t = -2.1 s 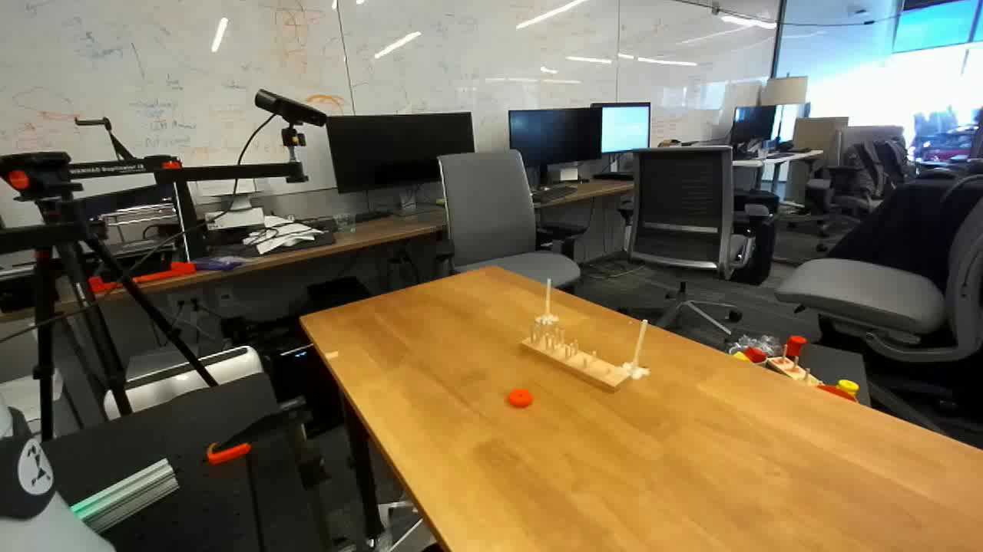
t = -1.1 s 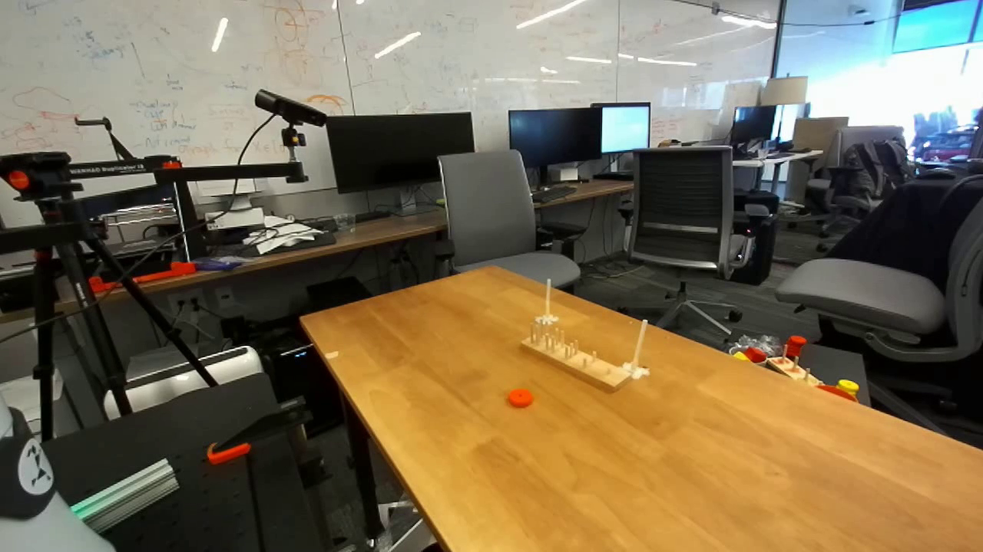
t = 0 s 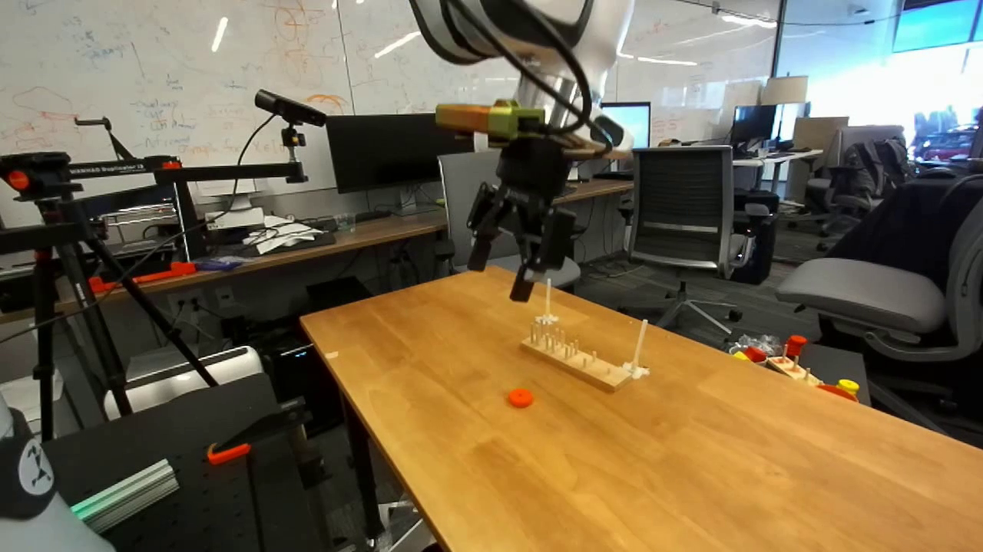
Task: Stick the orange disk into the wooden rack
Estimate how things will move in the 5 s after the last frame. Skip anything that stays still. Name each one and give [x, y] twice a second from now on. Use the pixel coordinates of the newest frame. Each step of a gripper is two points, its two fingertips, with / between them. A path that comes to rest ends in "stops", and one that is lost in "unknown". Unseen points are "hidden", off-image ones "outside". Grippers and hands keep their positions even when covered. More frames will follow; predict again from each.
orange disk: [521, 397] [521, 397] [521, 397] [521, 397] [521, 397] [521, 397] [521, 397] [522, 396] [539, 386] [567, 350] [583, 340]
gripper: [519, 298]/[478, 271] [536, 364]/[499, 333] [539, 376]/[503, 345] [543, 391]/[507, 359] [532, 400]/[499, 369] [531, 410]/[499, 380] [528, 413]/[499, 386] [530, 403]/[515, 391] [547, 397]/[532, 386] [579, 355]/[562, 345] [593, 348]/[577, 338]

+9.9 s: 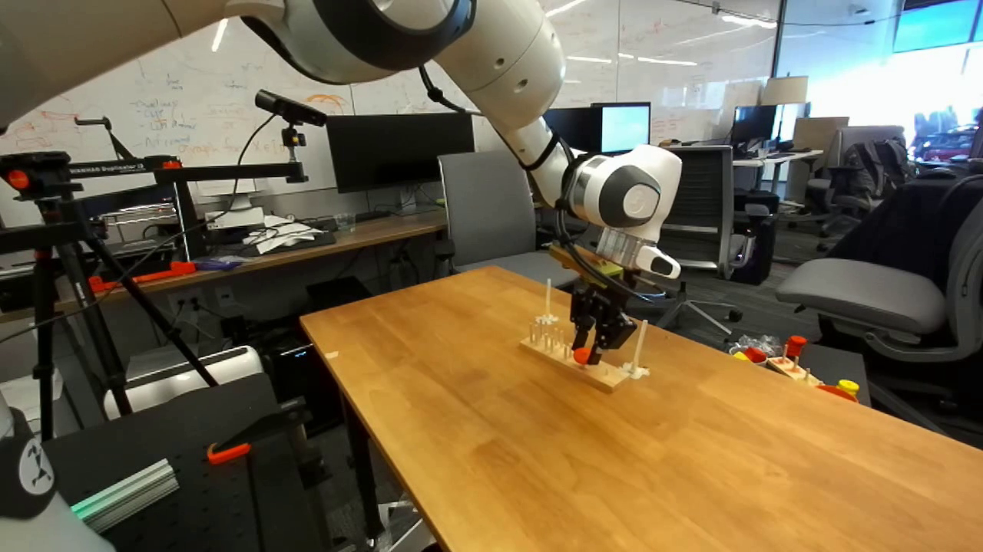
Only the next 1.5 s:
gripper: [593, 364]/[578, 353] [589, 369]/[575, 357] [586, 375]/[572, 363] [606, 350]/[575, 326]

